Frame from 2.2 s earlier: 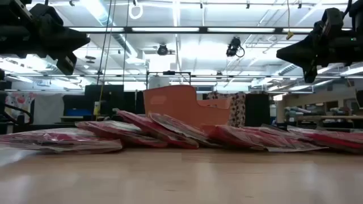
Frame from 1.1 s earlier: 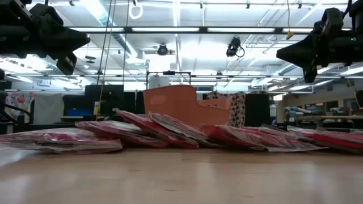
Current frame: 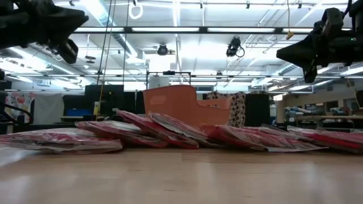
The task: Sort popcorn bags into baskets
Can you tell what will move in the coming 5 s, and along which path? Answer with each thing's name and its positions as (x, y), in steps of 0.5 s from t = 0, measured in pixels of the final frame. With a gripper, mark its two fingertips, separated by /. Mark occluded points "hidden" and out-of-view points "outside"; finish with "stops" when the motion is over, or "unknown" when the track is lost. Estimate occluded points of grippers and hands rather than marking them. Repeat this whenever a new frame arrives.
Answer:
red popcorn bag: (59, 141) (59, 141) (59, 141) (54, 141) (47, 141) (45, 141) (45, 141) (49, 141) (53, 141) (52, 138) (63, 84)
red popcorn bag: (120, 134) (120, 134) (120, 134) (120, 133) (120, 133) (120, 133) (119, 134) (119, 134) (119, 134) (119, 133) (110, 135)
robot's left gripper: (88, 19)/(86, 15) (97, 51)/(94, 48) (86, 69)/(71, 63) (74, 103)/(52, 111) (83, 120)/(60, 133) (66, 119)/(40, 131) (71, 124)/(48, 135) (75, 129)/(53, 141) (72, 126)/(49, 140) (66, 138)/(58, 143) (15, 76)/(12, 75)

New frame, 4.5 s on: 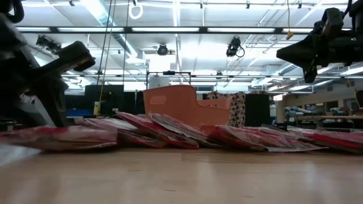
red popcorn bag: (52, 138) (63, 84) (83, 40) (143, 39) (202, 37) (202, 60) (198, 82) (194, 103) hidden hidden hidden
red popcorn bag: (119, 133) (110, 135) (102, 137) stops
robot's left gripper: (66, 138)/(58, 143) (15, 76)/(12, 75) (107, 21)/(107, 20) (194, 18)/(195, 17) (201, 26)/(201, 25) (203, 48)/(204, 48) (189, 84)/(189, 84) (185, 97)/(186, 97) (195, 87)/(201, 86) (216, 68)/(215, 66) (169, 96)/(156, 100)
robot's right gripper: (276, 53)/(276, 56) (276, 52)/(276, 55) (276, 50)/(276, 53) (276, 49)/(276, 52) (276, 48)/(276, 51) (276, 47)/(275, 50) stops

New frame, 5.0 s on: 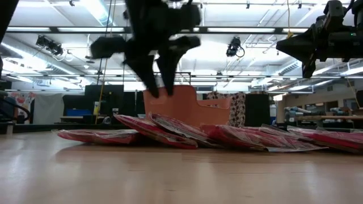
red popcorn bag: (155, 131) (155, 131) (155, 131) (155, 132) (154, 133) (153, 134) (150, 111) (173, 63) (195, 50) (194, 74) hidden
red popcorn bag: (185, 130) (185, 130) (185, 130) (185, 130) (185, 131) (186, 131) (189, 126) (187, 132) (184, 139) stops
red popcorn bag: (102, 137) (102, 137) (102, 137) (102, 137) (100, 136) (98, 136) (98, 137) (93, 137) (90, 137) stops
robot's left gripper: (169, 96)/(156, 100) (148, 106)/(134, 110) (131, 120)/(116, 124) (120, 116)/(106, 122) (142, 107)/(128, 115) (149, 122)/(134, 130) (136, 122)/(135, 122) (148, 28)/(148, 28) (194, 38)/(194, 37) (185, 71)/(186, 71) (178, 89)/(179, 88)

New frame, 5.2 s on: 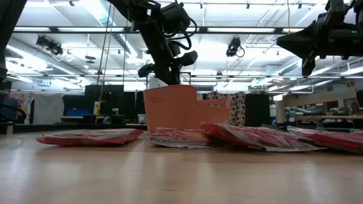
red popcorn bag: (258, 138) (258, 138) (258, 138) (255, 122) (250, 94) (245, 66) (226, 69) (197, 92) hidden hidden hidden
red popcorn bag: (184, 139) (184, 139) (184, 139) (183, 139) (180, 139) (177, 139) stops
robot's left gripper: (177, 89)/(180, 88) (205, 75)/(205, 74) (181, 87)/(169, 90) (221, 120)/(203, 134) (220, 128)/(204, 138) (210, 99)/(209, 99) (212, 42)/(212, 42) (185, 86)/(186, 86) (193, 84)/(198, 83) (205, 75)/(202, 74) (161, 104)/(147, 106)

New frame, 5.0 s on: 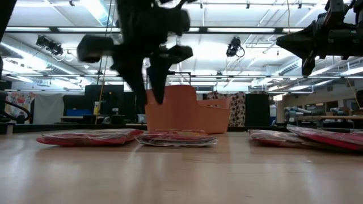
red popcorn bag: (176, 139) (177, 139) (178, 139) (195, 135) (216, 87) (204, 86) (191, 85) (182, 88) (178, 93) hidden hidden
robot's left gripper: (161, 104)/(147, 106) (157, 127)/(144, 133) (165, 134)/(152, 141) (161, 140)/(160, 141) (186, 85)/(186, 85) (212, 49)/(212, 49) (190, 72)/(190, 72) (175, 83)/(175, 83) (173, 83)/(174, 83) (196, 68)/(196, 68) (188, 63)/(186, 63)

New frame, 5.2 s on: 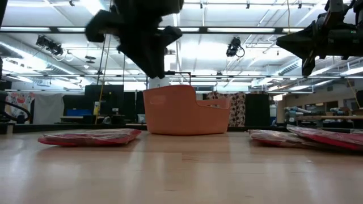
red popcorn bag: (90, 137) (90, 137) (90, 137) (90, 138) (109, 135) (156, 106) (186, 72) (183, 78) (180, 83) (177, 90) (175, 95)
robot's left gripper: (163, 77)/(156, 78) (116, 96)/(94, 101) (85, 119)/(60, 126) (94, 132)/(71, 141) (87, 141)/(82, 143) (117, 105)/(116, 105) (172, 53)/(172, 53) (203, 42)/(203, 42) (178, 75)/(178, 75) (169, 84)/(170, 84) (171, 87)/(174, 86)

